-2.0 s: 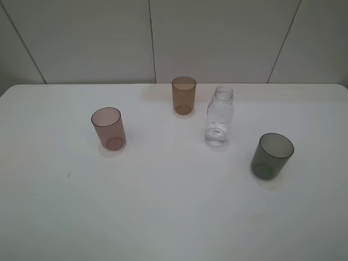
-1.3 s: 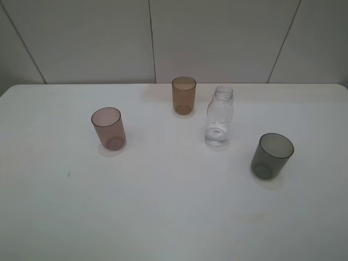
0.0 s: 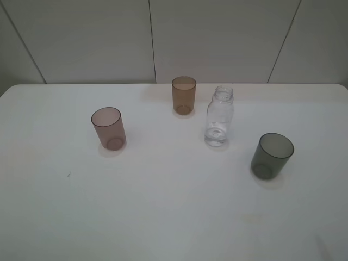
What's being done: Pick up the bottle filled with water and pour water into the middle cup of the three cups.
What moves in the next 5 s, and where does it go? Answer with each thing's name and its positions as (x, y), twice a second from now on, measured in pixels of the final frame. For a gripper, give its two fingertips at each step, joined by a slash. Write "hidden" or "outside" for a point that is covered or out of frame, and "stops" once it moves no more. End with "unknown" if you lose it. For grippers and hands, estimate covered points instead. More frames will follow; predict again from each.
black robot gripper: outside (314, 58)/(344, 50) (250, 66)/(282, 58) (203, 85)/(237, 76) (185, 123)/(222, 110) (191, 122)/(232, 114) (194, 119)/(238, 116) (193, 116)/(239, 115) (192, 114)/(238, 115) (194, 113)/(240, 115) (197, 113)/(242, 116)

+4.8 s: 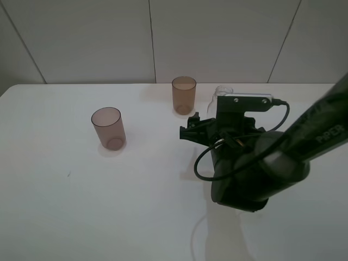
clear plastic bottle: (219, 116) (219, 116) (219, 116) (219, 116) (217, 116) (217, 113) (216, 110) (216, 93) (215, 76) (215, 71) (217, 67)
black robot gripper: (196, 113)/(241, 116) (199, 113)/(243, 116) (199, 114)/(242, 117) (199, 113)/(242, 116) (203, 112)/(233, 115) (204, 110)/(229, 112) (203, 108)/(229, 108) (203, 95)/(228, 90) (203, 82)/(226, 71) (202, 78)/(226, 67) (203, 75)/(226, 62)

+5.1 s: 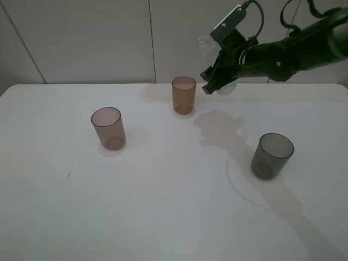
clear plastic bottle: (217, 66) (214, 66) (212, 66) (212, 68) (220, 66) (216, 75) (215, 71) (215, 68) (216, 65) (216, 63) (217, 62)
black robot gripper: (203, 75)/(226, 61) (202, 76)/(222, 60) (201, 76)/(218, 58) (202, 78)/(217, 57) (212, 80)/(223, 57) (207, 89)/(216, 65) (209, 85)/(213, 60) (211, 81)/(212, 56) (213, 79)/(211, 53) (216, 77)/(211, 52) (219, 76)/(212, 51)

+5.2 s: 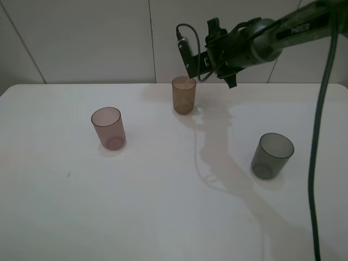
clear plastic bottle: (217, 61) (218, 58) (217, 56) (215, 57) (212, 58) (211, 58) (209, 55) (207, 62) (206, 90) (203, 108) (199, 117)
black robot gripper: (220, 76)/(212, 51) (222, 72)/(213, 47) (221, 70)/(211, 46) (218, 71)/(206, 47) (215, 72)/(203, 48) (214, 72)/(202, 48) (206, 68)/(207, 46) (195, 70)/(218, 55) (192, 98)/(218, 87) (187, 114)/(214, 105) (183, 121)/(210, 113)

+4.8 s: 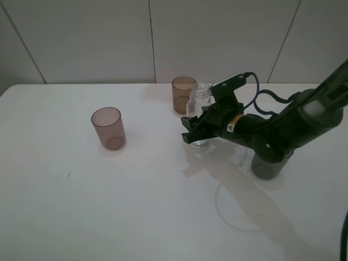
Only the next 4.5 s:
black robot gripper: (183, 120)/(210, 111) (183, 123)/(210, 114) (177, 119)/(214, 107) (211, 111)/(245, 100) (244, 103)/(275, 93) outside outside outside outside outside

